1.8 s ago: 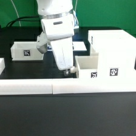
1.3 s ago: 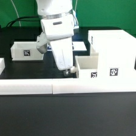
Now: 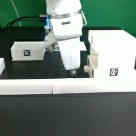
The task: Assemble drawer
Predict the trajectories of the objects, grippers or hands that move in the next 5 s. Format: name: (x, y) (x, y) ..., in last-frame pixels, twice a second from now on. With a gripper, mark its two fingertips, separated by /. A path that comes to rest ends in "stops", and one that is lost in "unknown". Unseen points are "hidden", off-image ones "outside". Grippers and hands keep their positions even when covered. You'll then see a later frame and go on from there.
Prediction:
gripper: (74, 73)/(72, 63) (57, 67)/(59, 58) (50, 60)/(54, 52) (45, 59)/(54, 52) (37, 50)/(52, 45) (35, 49)/(54, 45) (35, 40)/(54, 39) (34, 41)/(54, 40) (33, 45)/(51, 44) (35, 53)/(53, 51) (40, 52)/(51, 51)

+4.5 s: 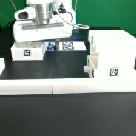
white drawer with knob: (28, 51) (29, 51) (33, 49) (38, 47) (42, 46) (52, 46) (55, 47) (59, 47) (64, 48) (67, 48) (68, 48)
gripper: (35, 53)/(53, 51) (40, 52)/(51, 51) (45, 52)/(46, 52) (45, 52)/(46, 52) (54, 46)/(55, 46) (66, 45)/(67, 45) (65, 46)/(66, 45) (66, 46)/(67, 45) (65, 46)/(66, 46) stops

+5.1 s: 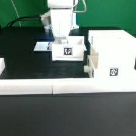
white drawer with knob: (68, 48) (70, 50) (70, 51) (72, 52) (75, 53) (77, 54) (78, 55) (78, 55) (78, 55) (81, 55) (81, 55)
gripper: (65, 46)/(65, 46) (66, 47)/(66, 46) (66, 48)/(66, 47) (67, 50)/(67, 49) (68, 50)/(68, 50) (70, 51)/(70, 50) (70, 51)/(70, 50) (70, 51)/(70, 51) (70, 52)/(70, 51) (73, 51)/(73, 51) (73, 52)/(73, 51)

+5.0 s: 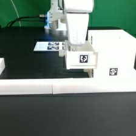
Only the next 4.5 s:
white drawer with knob: (81, 55) (90, 54) (90, 55) (90, 55) (90, 55) (90, 55) (91, 55) (96, 55) (107, 54) (107, 54)
gripper: (73, 52)/(73, 51) (80, 51)/(80, 51) (81, 52)/(79, 47) (80, 44)/(77, 36) (68, 39)/(66, 33) (59, 44)/(58, 36) (59, 54)/(57, 45) (72, 55)/(71, 46) (80, 55)/(79, 45) (74, 55)/(74, 46)

